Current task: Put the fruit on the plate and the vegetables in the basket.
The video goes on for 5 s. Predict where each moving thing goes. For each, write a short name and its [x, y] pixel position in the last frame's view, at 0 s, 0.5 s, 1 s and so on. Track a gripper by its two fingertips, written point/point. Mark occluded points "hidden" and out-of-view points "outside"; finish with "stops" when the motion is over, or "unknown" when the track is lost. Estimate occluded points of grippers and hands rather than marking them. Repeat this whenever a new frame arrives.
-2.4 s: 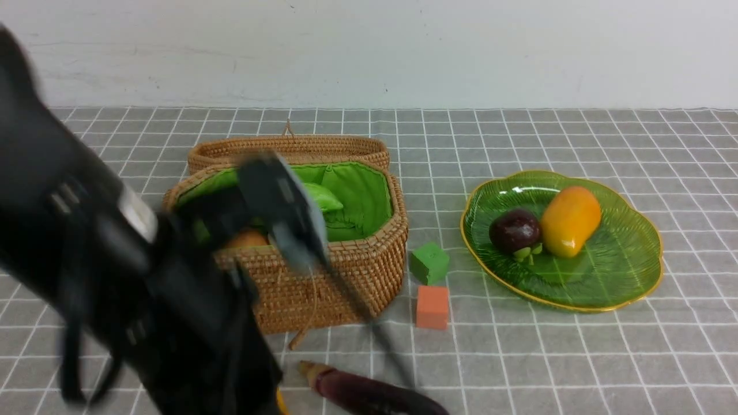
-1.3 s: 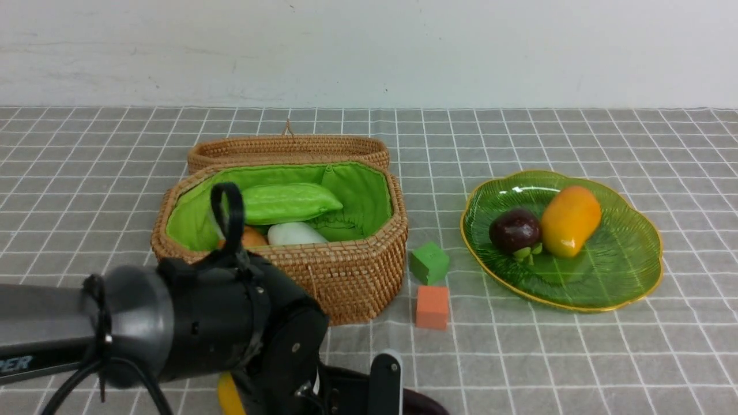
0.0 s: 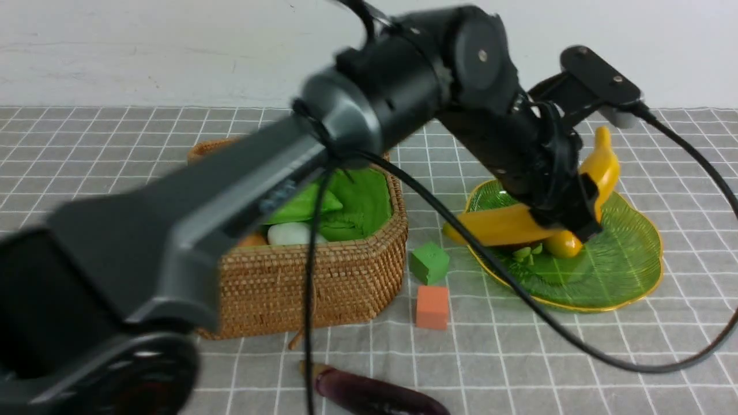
yellow banana: [547, 212] [558, 228] [568, 243] [579, 260] [583, 266] stops
purple eggplant: [376, 392] [376, 392] [376, 392] [376, 392] [376, 392] [376, 392] [375, 394] [371, 400] [377, 393] [377, 399] [389, 308]
robot's left gripper: [567, 203]/[587, 227] [606, 236]/[625, 258] [593, 223]/[617, 245] [589, 190]/[628, 226] [421, 77]/[448, 125] [358, 313]/[354, 371] [406, 355]/outside [401, 388]/[401, 401] [402, 316]/[402, 322] [376, 391]/outside [381, 301]/[381, 341]

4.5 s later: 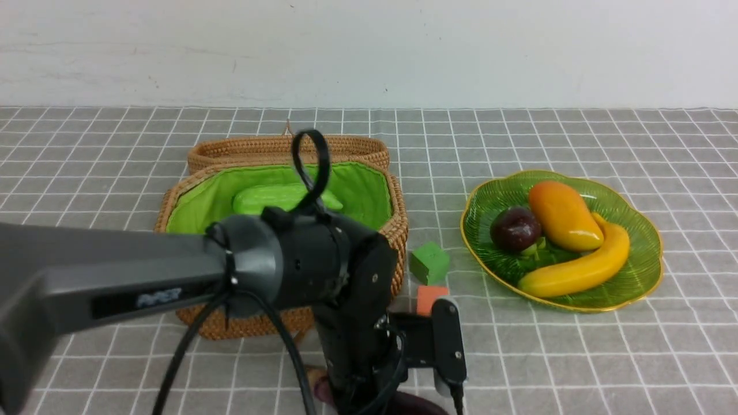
purple eggplant: [377, 399] [389, 308] [256, 139] hidden hidden hidden hidden hidden hidden hidden hidden
robot's left gripper: [376, 391]/outside [381, 301]/[381, 341] [258, 137]/[273, 170] [243, 178]/[270, 231] outside outside outside outside outside outside outside

